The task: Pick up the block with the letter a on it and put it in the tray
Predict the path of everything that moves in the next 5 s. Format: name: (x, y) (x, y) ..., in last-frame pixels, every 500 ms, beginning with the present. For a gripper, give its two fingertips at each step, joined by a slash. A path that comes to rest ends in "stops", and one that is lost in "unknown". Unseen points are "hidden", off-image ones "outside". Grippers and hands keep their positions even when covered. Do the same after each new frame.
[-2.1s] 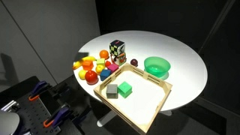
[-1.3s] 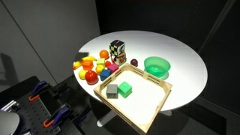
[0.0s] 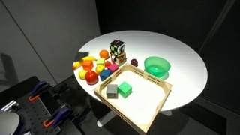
gripper: outside (60, 10)/(52, 9) (74, 21)/(66, 18) (91, 26)/(84, 22) (97, 28)/(90, 24) (99, 33)/(91, 28) (101, 34)/(90, 29) (105, 33)/(94, 29) (106, 33)/(95, 29) (108, 35)/(97, 30) (118, 33)/(106, 29)

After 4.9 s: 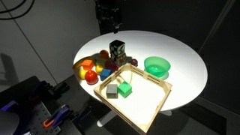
gripper: (115, 33)/(104, 29) (122, 32)/(111, 28) (124, 38)/(113, 34) (123, 37)/(111, 34) (121, 35)/(109, 33) (122, 39)/(110, 36) (121, 39)/(110, 36) (121, 45)/(110, 41) (123, 47)/(112, 44) (122, 47)/(114, 45) (120, 47)/(117, 46)

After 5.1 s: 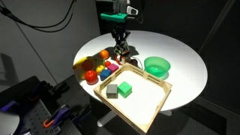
black checkered soft cube: (121, 48) (124, 44) (126, 45) (128, 48) (130, 50) (129, 54) (128, 57) (129, 61) (132, 65) (136, 70) (138, 72)
gripper: (120, 47)/(118, 46) (122, 42)/(120, 42) (125, 42)/(123, 41) (131, 43)/(129, 42) (129, 48)/(127, 47) (125, 54)/(123, 53) (125, 56)/(123, 55) (125, 59)/(123, 58) (129, 63)/(127, 62) (132, 68)/(130, 66) (133, 70)/(131, 68)

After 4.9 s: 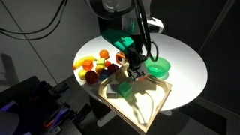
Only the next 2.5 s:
black checkered soft cube: (138, 72) (138, 73) (138, 81) (142, 92) (147, 93) (146, 93)
gripper: (133, 70)/(131, 68) (134, 71)/(131, 68) (138, 72)/(127, 64) (136, 71)/(124, 62) (133, 60)/(120, 53) (132, 49)/(117, 44)

